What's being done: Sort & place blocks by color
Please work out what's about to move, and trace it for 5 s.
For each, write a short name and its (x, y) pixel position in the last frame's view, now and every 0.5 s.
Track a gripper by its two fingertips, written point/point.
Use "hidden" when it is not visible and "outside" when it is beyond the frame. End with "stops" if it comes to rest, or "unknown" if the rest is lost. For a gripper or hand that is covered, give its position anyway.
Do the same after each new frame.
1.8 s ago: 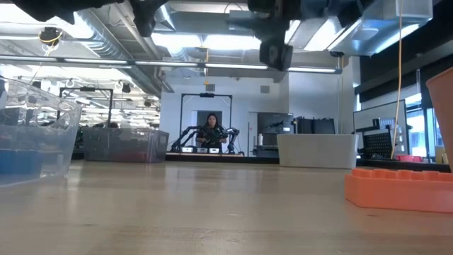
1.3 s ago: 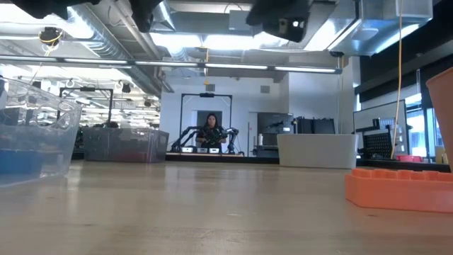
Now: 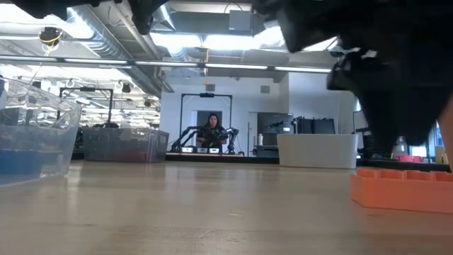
orange building block: (410, 191) (406, 190) (402, 190) (398, 129) (371, 85) (337, 49) hidden hidden hidden hidden hidden
robot's left gripper: outside outside stops
robot's right gripper: (401, 139)/(378, 147) (404, 179)/(383, 177) (399, 199)/(379, 196) (406, 157)/(388, 161) (320, 42)/(319, 56) (320, 38)/(320, 52) (318, 8)/(319, 29) outside outside outside outside

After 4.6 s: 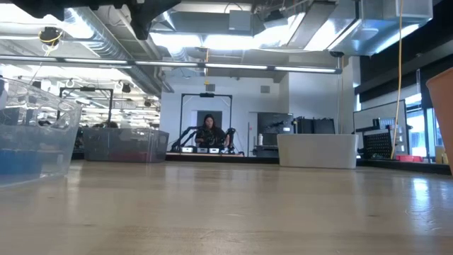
robot's left gripper: outside outside outside outside outside outside outside outside outside (127, 1)/(127, 1) (106, 14)/(106, 14)

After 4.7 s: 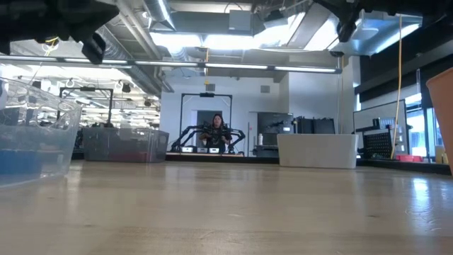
robot's left gripper: (119, 11)/(119, 11) (108, 28)/(108, 28) (109, 61)/(109, 61) stops
robot's right gripper: outside outside outside outside/(313, 5) outside/(322, 9) outside (341, 34)/(341, 34) (354, 43)/(354, 43) (352, 66)/(352, 66) (356, 64)/(356, 64) (356, 64)/(355, 65)

